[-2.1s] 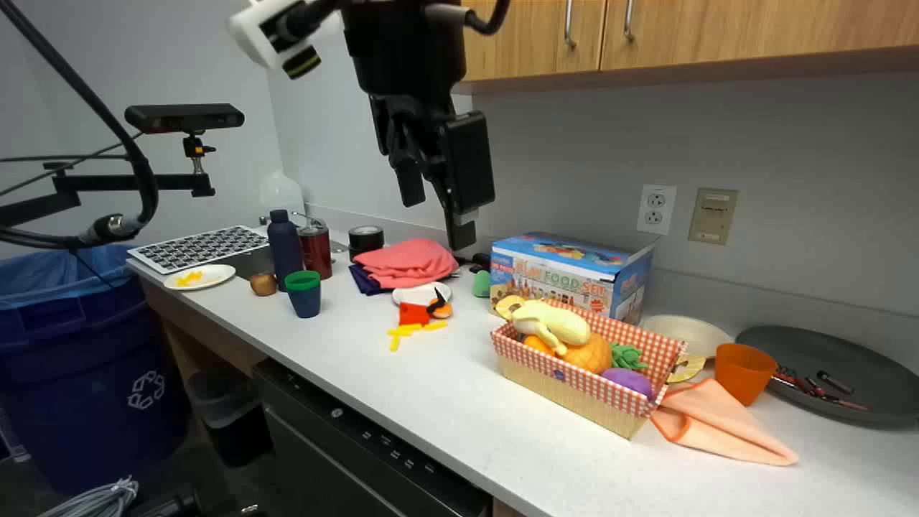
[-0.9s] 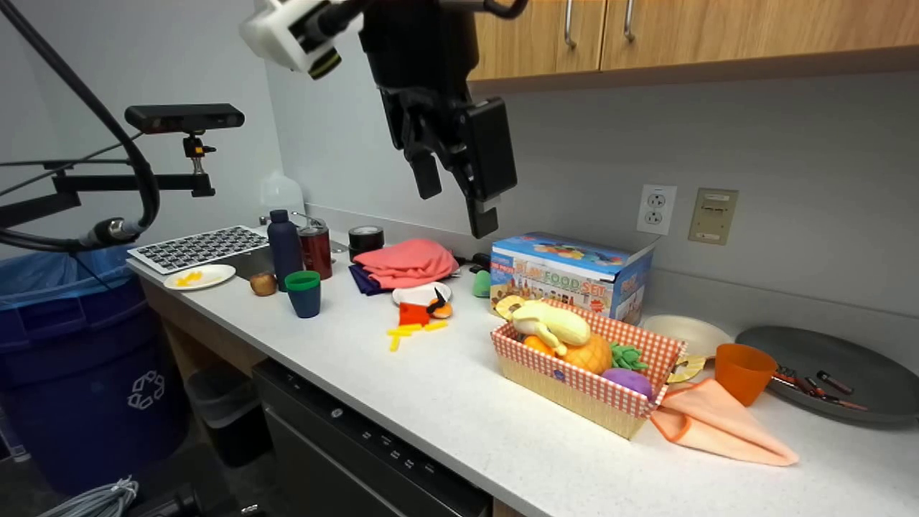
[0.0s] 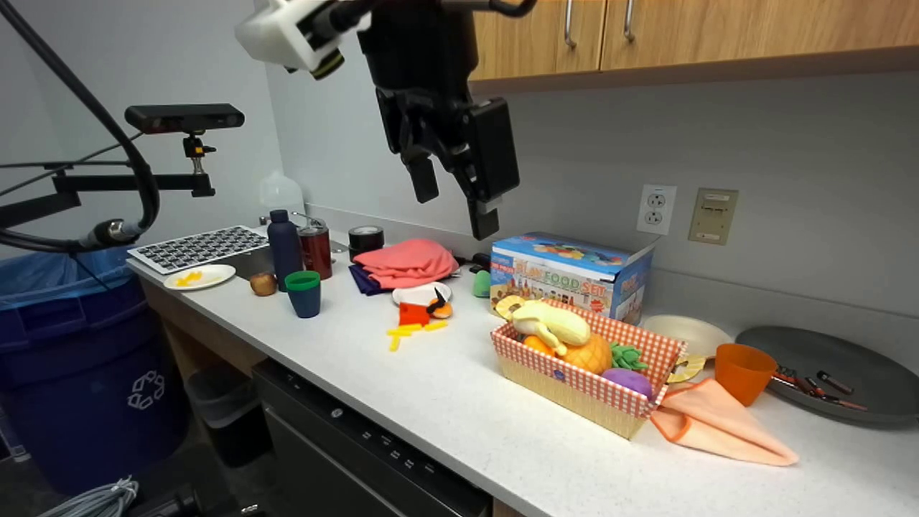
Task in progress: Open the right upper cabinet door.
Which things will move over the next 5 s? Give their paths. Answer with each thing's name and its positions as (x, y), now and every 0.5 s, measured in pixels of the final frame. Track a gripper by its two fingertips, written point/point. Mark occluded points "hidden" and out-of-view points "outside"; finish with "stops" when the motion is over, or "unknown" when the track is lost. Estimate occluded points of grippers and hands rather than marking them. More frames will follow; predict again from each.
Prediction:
gripper: (485, 234)/(431, 202) (485, 234)/(431, 202) (484, 233)/(431, 200) (490, 226)/(433, 196) (491, 225)/(433, 196) (491, 226)/(433, 196) (490, 229)/(431, 201) (490, 230)/(430, 201) (490, 230)/(430, 201) (495, 224)/(435, 197) (510, 213)/(445, 191)

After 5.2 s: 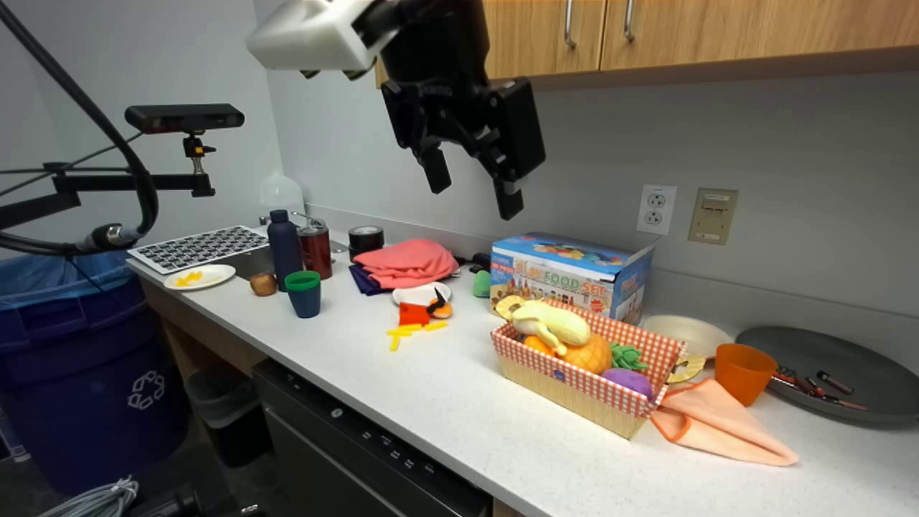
gripper: (510, 214)/(445, 192) (510, 214)/(445, 192) (515, 223)/(450, 197) (512, 222)/(453, 190) (513, 226)/(455, 194) (514, 198)/(454, 170) (487, 92)/(425, 83) (477, 85)/(416, 76) (479, 85)/(417, 78) (509, 38)/(444, 42) (517, 33)/(452, 38)

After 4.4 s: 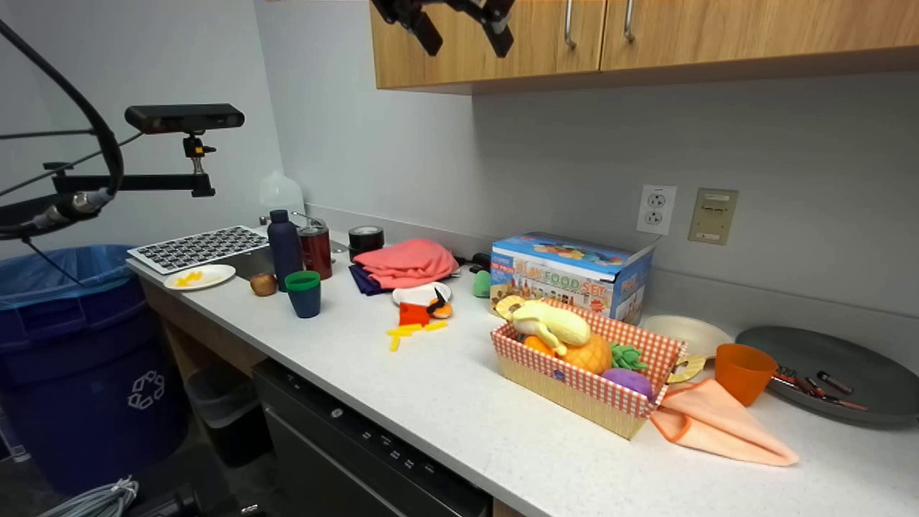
gripper: (503, 48)/(439, 49) (517, 33)/(452, 38) (523, 21)/(457, 29) outside/(475, 8) outside/(479, 8) outside/(480, 8) outside/(483, 5) outside/(486, 8) outside/(485, 9) (539, 20)/(471, 36) (508, 61)/(440, 65)

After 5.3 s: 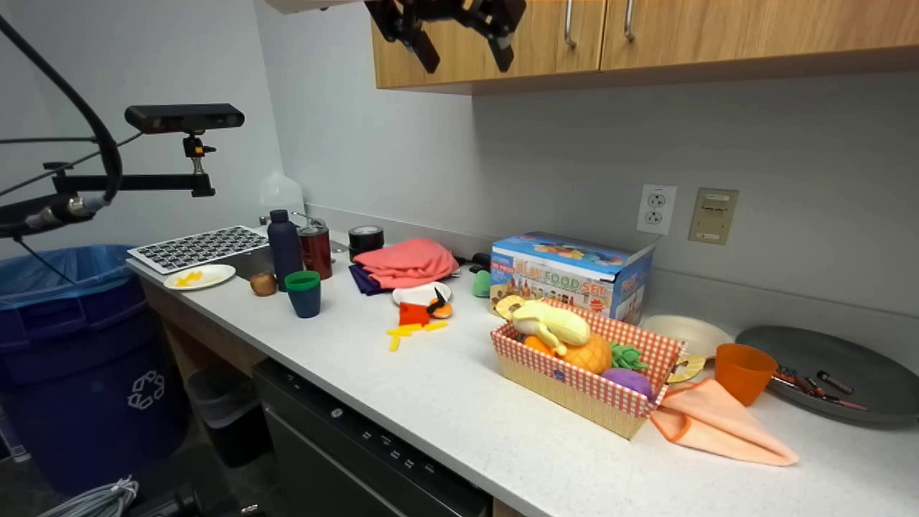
gripper: (504, 63)/(437, 67) (504, 65)/(436, 68) (491, 90)/(424, 89) (465, 86)/(406, 85) (475, 101)/(418, 101) (561, 54)/(488, 69) (576, 45)/(499, 63) (585, 24)/(511, 45) outside/(574, 14) outside/(616, 7) outside/(620, 6)

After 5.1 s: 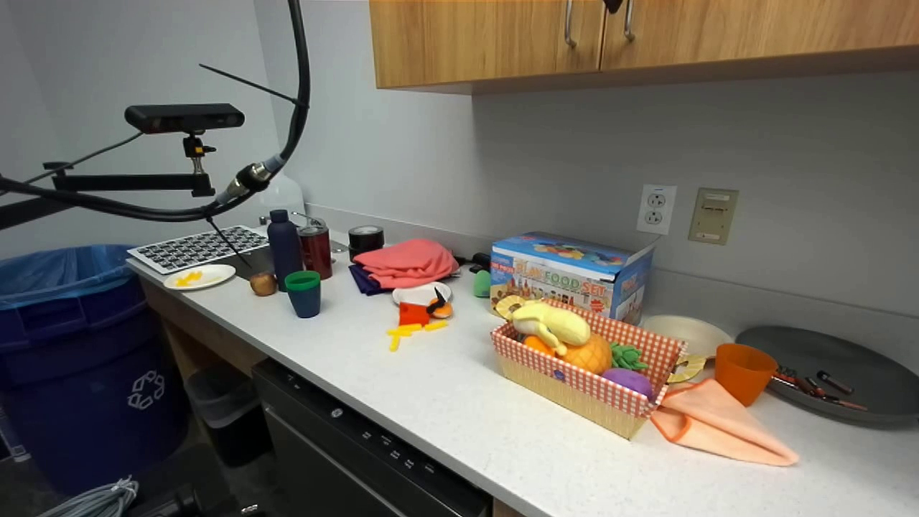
gripper: outside/(620, 6) outside/(619, 9) outside/(618, 10) outside/(616, 11) outside outside outside outside/(627, 22) outside/(625, 18) stops

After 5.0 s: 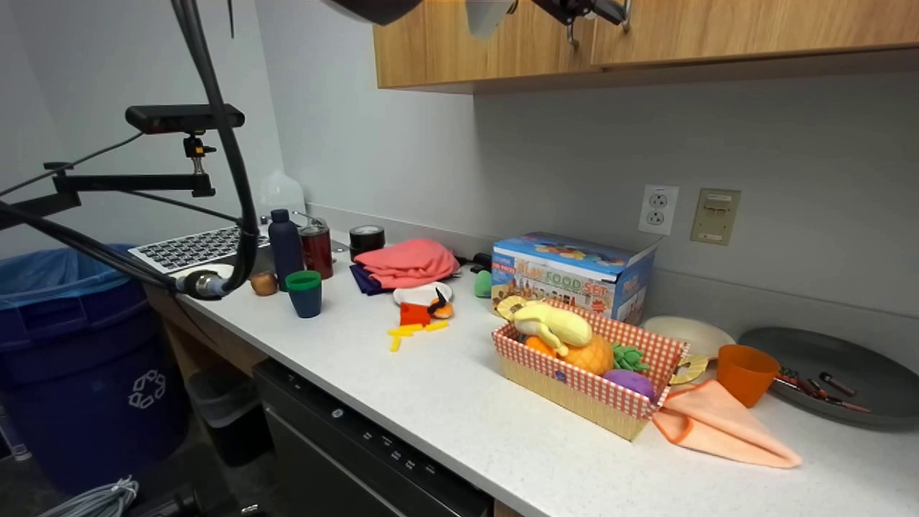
gripper: outside/(622, 14) outside/(664, 32) outside/(681, 37) outside/(653, 12) outside/(626, 8) outside outside outside outside outside outside

